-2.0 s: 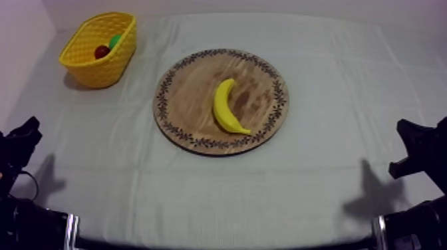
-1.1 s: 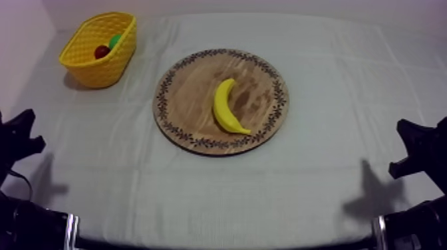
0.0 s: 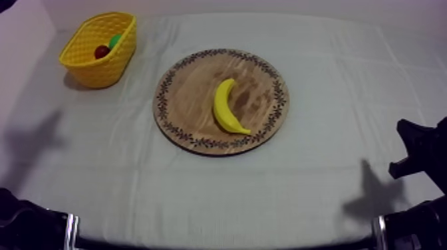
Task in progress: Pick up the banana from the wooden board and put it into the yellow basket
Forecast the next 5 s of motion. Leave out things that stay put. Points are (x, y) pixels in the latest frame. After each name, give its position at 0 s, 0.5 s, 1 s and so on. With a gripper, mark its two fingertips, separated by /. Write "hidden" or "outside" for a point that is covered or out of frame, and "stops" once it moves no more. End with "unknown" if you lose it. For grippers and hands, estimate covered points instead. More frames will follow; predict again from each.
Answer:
yellow banana: (226, 108) (226, 108) (226, 108) (226, 108) (226, 108) (226, 108) (226, 108) (226, 108) (226, 108) (229, 104) (214, 83)
robot's left gripper: outside outside outside outside (194, 17)/(238, 15) (188, 35)/(239, 34) (191, 66)/(236, 69) (194, 88)/(234, 92) (200, 102)/(237, 109) (215, 98)/(232, 102) (208, 81)/(224, 84)

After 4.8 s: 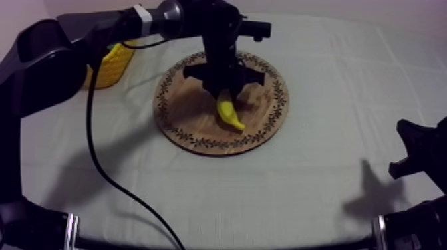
yellow banana: (228, 100) (192, 58) (136, 25) (98, 9) (93, 16) (96, 35) (99, 54) stops
dark red round fruit: hidden (102, 52) (102, 52) (102, 52) (99, 54) (95, 57) (91, 60) hidden hidden hidden hidden
robot's left gripper: (213, 90)/(228, 94) (186, 58)/(203, 61) (117, 12)/(133, 12) (80, 4)/(94, 2) (90, 23)/(103, 23) (95, 34)/(107, 34) (82, 25)/(113, 22) outside outside outside (6, 79)/(6, 79)

